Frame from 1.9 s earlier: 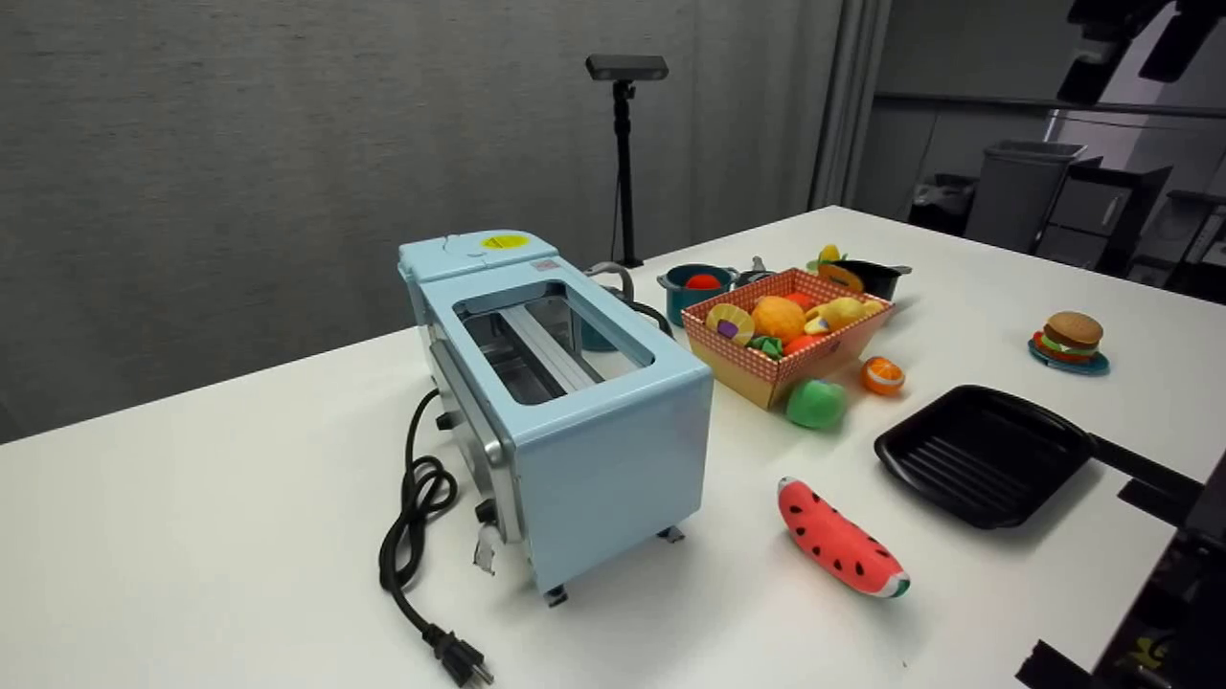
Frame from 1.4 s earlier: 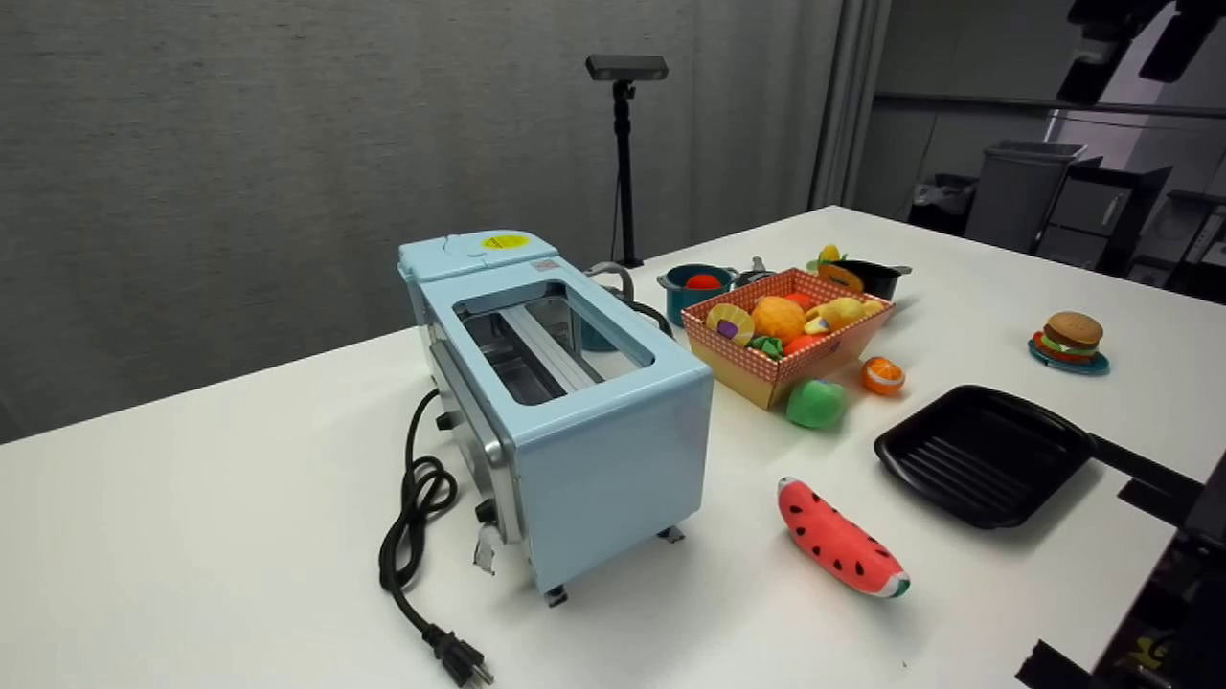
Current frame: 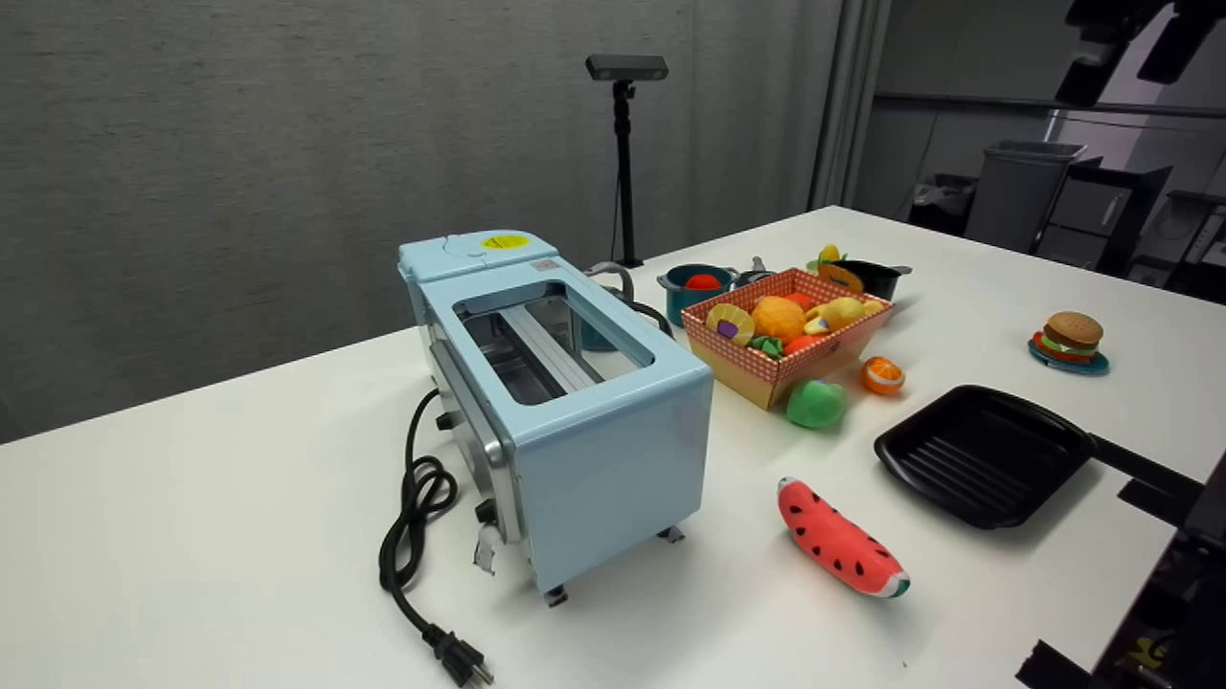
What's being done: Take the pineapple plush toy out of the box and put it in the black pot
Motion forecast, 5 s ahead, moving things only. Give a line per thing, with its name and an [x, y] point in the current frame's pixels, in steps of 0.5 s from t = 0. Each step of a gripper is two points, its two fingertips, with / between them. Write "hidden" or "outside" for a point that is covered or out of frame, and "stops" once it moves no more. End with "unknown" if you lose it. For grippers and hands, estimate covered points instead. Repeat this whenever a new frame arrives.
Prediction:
gripper: [1154, 74]/[1077, 99] [1113, 82]/[1031, 98] [1065, 119]/[976, 122] [1032, 146]/[939, 141] [1002, 144]/[909, 137] [993, 141]/[901, 134] [989, 132]/[898, 124] [980, 133]/[893, 125] [955, 142]/[875, 135] [914, 154]/[841, 151] [900, 157]/[829, 156]

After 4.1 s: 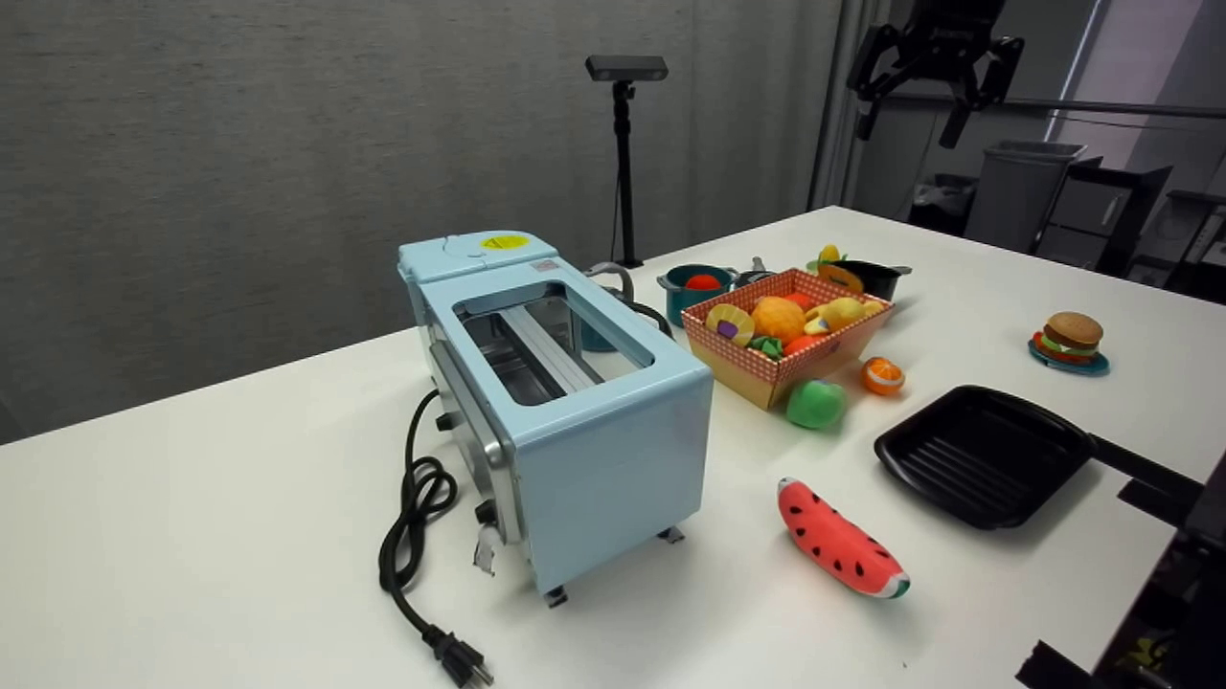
gripper: [944, 145]/[866, 139] [906, 156]/[835, 155] [900, 157]/[829, 156] [899, 197]/[829, 200] [898, 251]/[831, 259] [873, 251]/[810, 262] [849, 255]/[789, 269] [830, 264]/[773, 280] [820, 265]/[765, 282] [815, 280]/[762, 299] [807, 295]/[757, 315]

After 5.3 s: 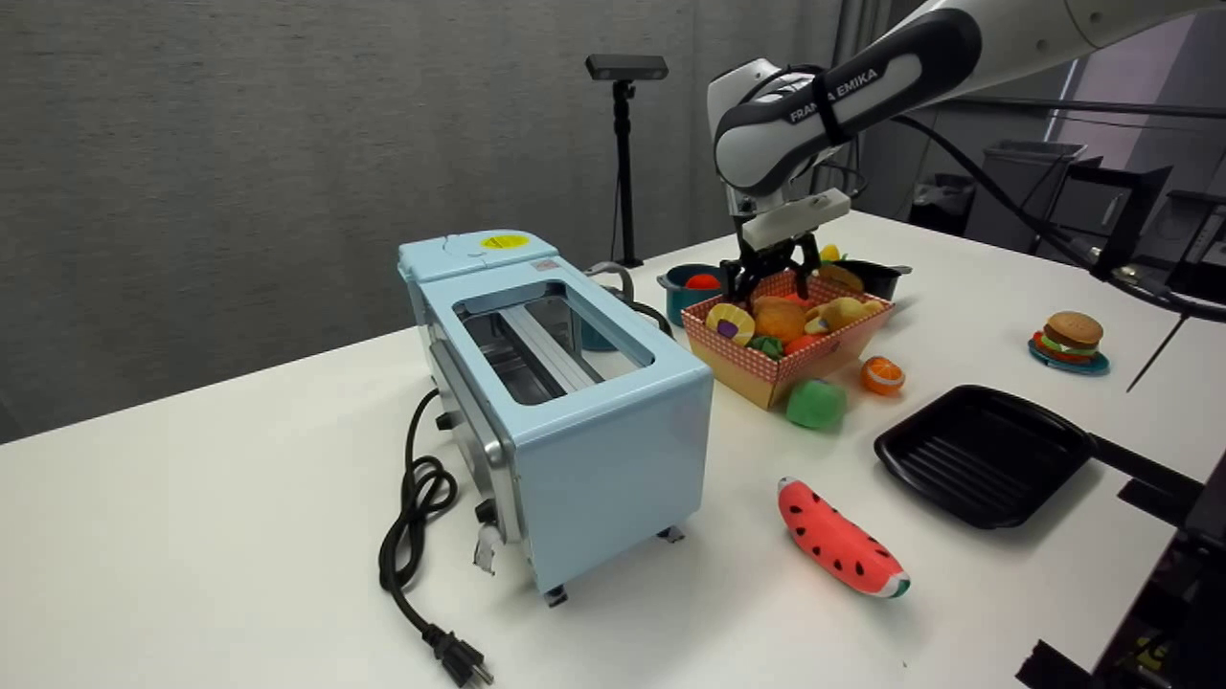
pineapple plush toy: [776, 327] [776, 327] [778, 325] [778, 316] [778, 306] [797, 285] [817, 263] [845, 252] [872, 243] [892, 236] [901, 226]
gripper: [803, 297]/[754, 318] [794, 301]/[754, 318] [782, 306]/[768, 312] [778, 304]/[773, 306] [777, 280]/[772, 282] [788, 262]/[783, 264] [816, 242]/[810, 244] [848, 232]/[841, 233] [879, 225]/[872, 225] [896, 221]/[889, 222] [906, 211]/[899, 211]

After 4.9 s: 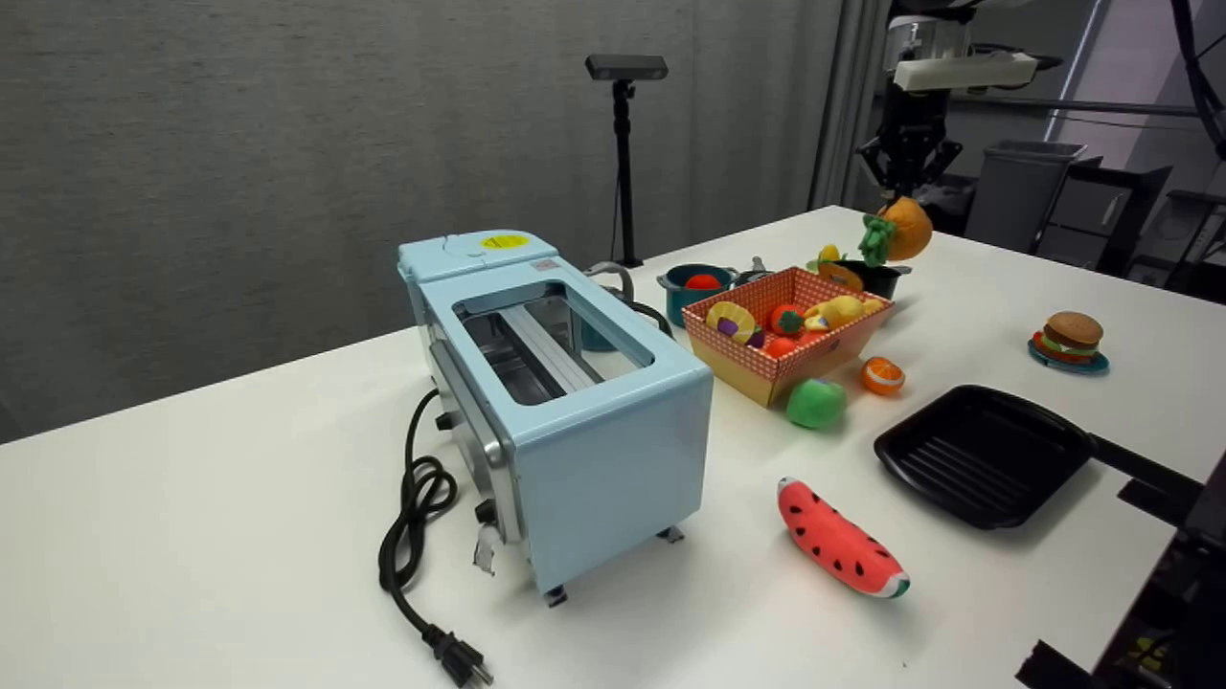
pineapple plush toy: [898, 232] [908, 210] [910, 197] [897, 201] [884, 204] [875, 207] [877, 203] [874, 204] [880, 229] [871, 258] [868, 259]
gripper: [903, 216]/[896, 216] [915, 196]/[908, 196] [917, 184]/[910, 183] [906, 182]/[899, 182] [894, 190]/[888, 190] [884, 197]/[878, 196] [887, 192]/[880, 192] [884, 193]/[878, 192] [897, 192]/[864, 190] [908, 186]/[850, 182] [902, 190]/[845, 186]

